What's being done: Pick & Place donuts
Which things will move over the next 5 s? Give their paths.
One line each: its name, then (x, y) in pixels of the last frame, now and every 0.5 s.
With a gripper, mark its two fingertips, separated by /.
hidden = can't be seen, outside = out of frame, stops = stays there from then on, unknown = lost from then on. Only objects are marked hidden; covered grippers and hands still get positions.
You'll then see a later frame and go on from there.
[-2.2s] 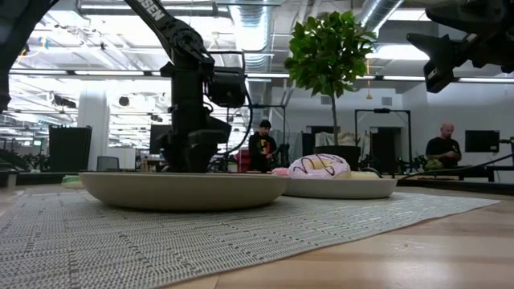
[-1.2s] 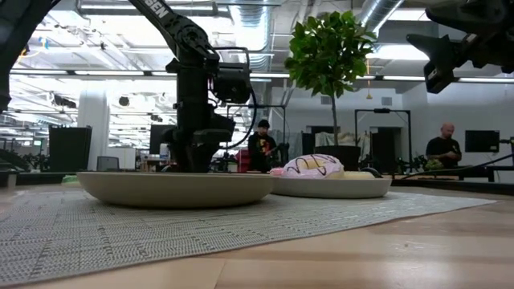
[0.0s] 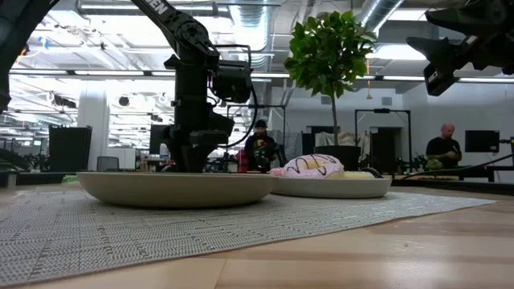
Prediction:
white iced donut: hidden hidden hidden (193, 151) (210, 141) hidden hidden hidden hidden hidden hidden
robot's left gripper: (186, 180)/(194, 184) (187, 179)/(195, 184) (184, 179)/(192, 183) (194, 148)/(204, 145) (201, 143)/(213, 139) (211, 142)/(227, 136) (203, 149)/(223, 143) (119, 117)/(124, 134) (70, 147)/(79, 163) (76, 166)/(89, 176) (83, 173)/(97, 181)

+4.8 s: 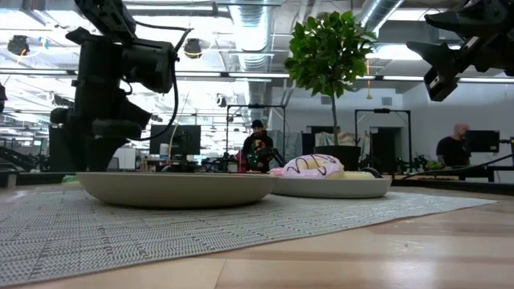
green iced donut: (78, 181) (79, 181) (82, 177) (76, 181) (76, 181) (117, 149) (165, 124) (174, 159) (174, 172) (177, 181) (178, 183)
robot's left gripper: (83, 173)/(96, 182) (83, 175)/(98, 183) (76, 185)/(94, 192) (82, 181)/(98, 188) (85, 182)/(96, 187) (124, 154)/(136, 154) (177, 131)/(192, 121) (184, 164)/(199, 158) (182, 178)/(198, 174) (187, 167)/(212, 158) (94, 94)/(107, 103)

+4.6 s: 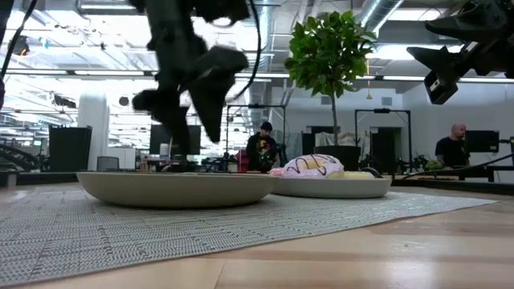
robot's left gripper: (192, 153)/(217, 145) (65, 86)/(78, 97) outside outside outside outside outside outside outside outside (90, 141)/(107, 142)

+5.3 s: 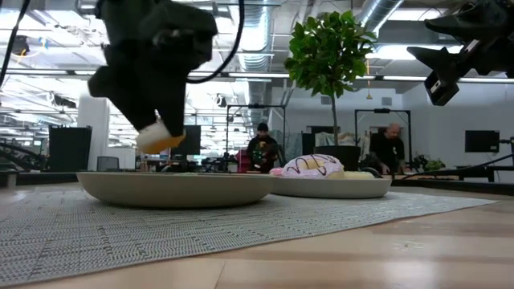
robot's left gripper: (157, 144)/(177, 137) (132, 176)/(150, 177) (121, 192)/(139, 196) (126, 191)/(141, 196) (128, 192)/(145, 196) (151, 151)/(173, 153) (88, 82)/(106, 73) (18, 62)/(21, 48) outside outside outside

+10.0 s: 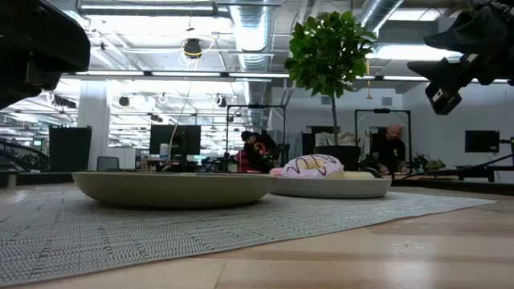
pink striped donut: hidden hidden (196, 120) (197, 134) (192, 148) (186, 151) (181, 185) stops
robot's left gripper: outside outside (125, 117)/(180, 101) (195, 141)/(234, 139) (179, 160)/(218, 159) (172, 158)/(209, 160) (171, 158)/(212, 160) (159, 89)/(197, 96) (150, 51)/(184, 48) (171, 96)/(193, 81) (147, 67)/(154, 43)
robot's right gripper: (423, 46)/(409, 65) (423, 47)/(409, 67) (423, 47)/(409, 67) (423, 47)/(409, 67) (423, 47)/(410, 67) (423, 47)/(409, 67) (423, 47)/(409, 67) (427, 25)/(412, 47) outside/(445, 15) outside/(450, 10) outside/(446, 15)

